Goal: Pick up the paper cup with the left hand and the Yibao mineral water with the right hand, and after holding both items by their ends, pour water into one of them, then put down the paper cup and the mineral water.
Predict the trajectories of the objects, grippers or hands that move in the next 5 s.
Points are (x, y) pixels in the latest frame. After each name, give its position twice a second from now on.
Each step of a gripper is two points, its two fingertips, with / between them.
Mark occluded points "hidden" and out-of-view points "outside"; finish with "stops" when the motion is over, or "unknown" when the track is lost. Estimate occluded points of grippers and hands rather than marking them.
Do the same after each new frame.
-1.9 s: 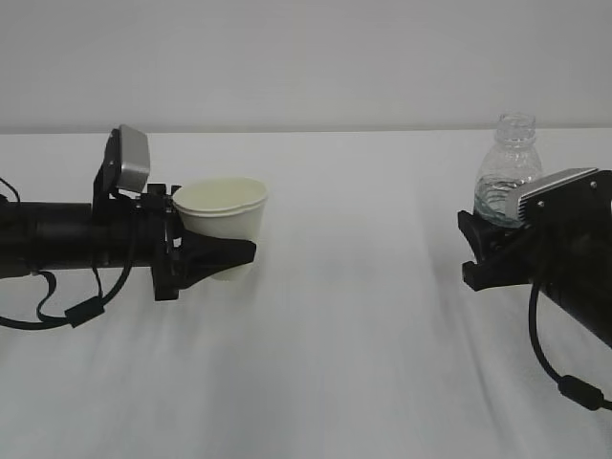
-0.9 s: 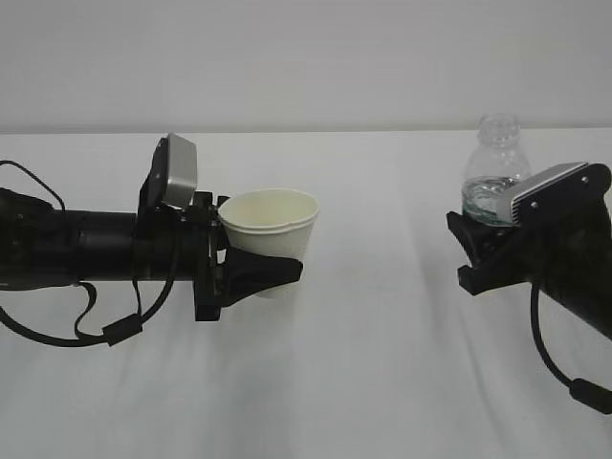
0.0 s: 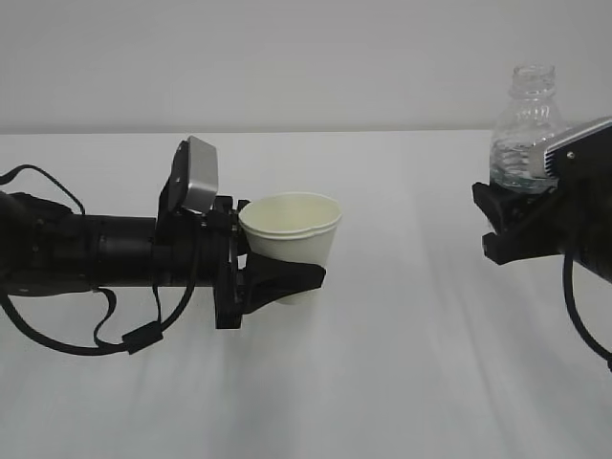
white paper cup: (291, 246) (292, 244) (308, 250) (328, 258) (353, 264) (370, 270) (373, 274) (373, 274) (373, 273) (375, 272) (377, 269)
clear plastic water bottle: (524, 160) (544, 152) (556, 149) (566, 147) (569, 149) (566, 150) (563, 152) (559, 157) (554, 165) (551, 174) (551, 178)
robot's left gripper: (310, 241)/(319, 273) (310, 237)/(321, 269) (344, 260)/(354, 296) (354, 248)/(364, 284) (371, 254)/(377, 294) (391, 268)/(394, 313) (391, 269)/(395, 314) (390, 269)/(394, 314) (391, 269)/(395, 314) (393, 269)/(397, 314) (395, 267)/(400, 310)
robot's right gripper: (480, 194)/(522, 175) (495, 190)/(539, 171) (507, 192)/(552, 172) (522, 189)/(568, 165) (520, 200)/(565, 173) (520, 197)/(563, 167) (520, 199)/(562, 168) (518, 203)/(558, 169) (515, 209)/(553, 171) (516, 219)/(551, 178) (518, 221)/(550, 179)

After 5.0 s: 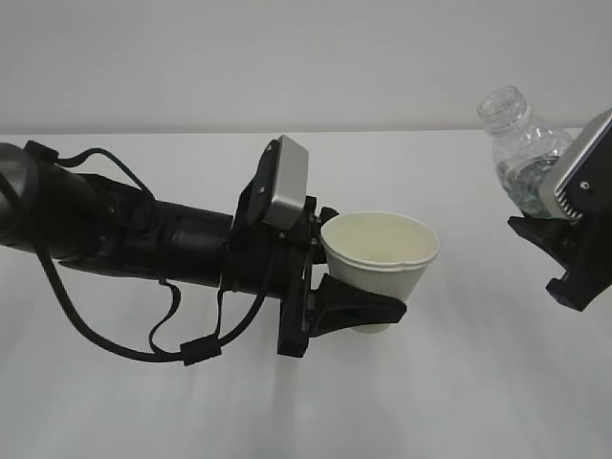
white paper cup: (378, 269) (389, 269) (401, 270) (404, 267) (404, 264) (410, 260) (416, 257) (422, 254) (428, 255) (435, 257) (435, 256)
clear plastic water bottle: (551, 178) (556, 180) (562, 181) (564, 179) (566, 175) (565, 179) (565, 184) stops
robot's left gripper: (395, 266)/(401, 309) (410, 284)/(416, 329) (411, 277)/(418, 322) (416, 261)/(424, 305) (416, 259)/(425, 302) (416, 257)/(425, 300) (428, 260)/(438, 304) (434, 248)/(446, 292) (438, 250)/(450, 294) (447, 250)/(459, 294) (447, 249)/(460, 293)
robot's right gripper: (518, 222)/(550, 179) (518, 227)/(548, 182) (531, 227)/(559, 179) (544, 228)/(570, 178) (550, 213)/(573, 160) (552, 215)/(572, 161) (555, 217)/(572, 162) (557, 218)/(571, 162) (558, 218)/(571, 162) (559, 218)/(570, 162) (560, 208)/(570, 151)

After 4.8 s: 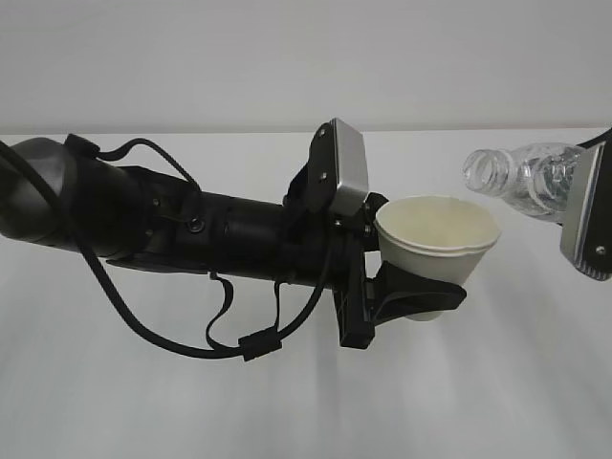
white paper cup: (435, 255) (436, 256) (436, 256) (436, 256) (436, 256) (442, 261) (451, 268) (457, 272) stops
clear plastic water bottle: (565, 186) (565, 184) (565, 172) (565, 173) (565, 174) (565, 175) stops
robot's left gripper: (447, 249)/(460, 293) (447, 249)/(460, 294) (447, 249)/(460, 294) (447, 249)/(460, 294) (447, 249)/(460, 294) (447, 249)/(460, 294) (468, 266)/(481, 313) stops
robot's right gripper: (560, 212)/(570, 156) (561, 208)/(568, 151) (561, 197)/(569, 140) (562, 197)/(568, 140) (562, 197)/(566, 140) stops

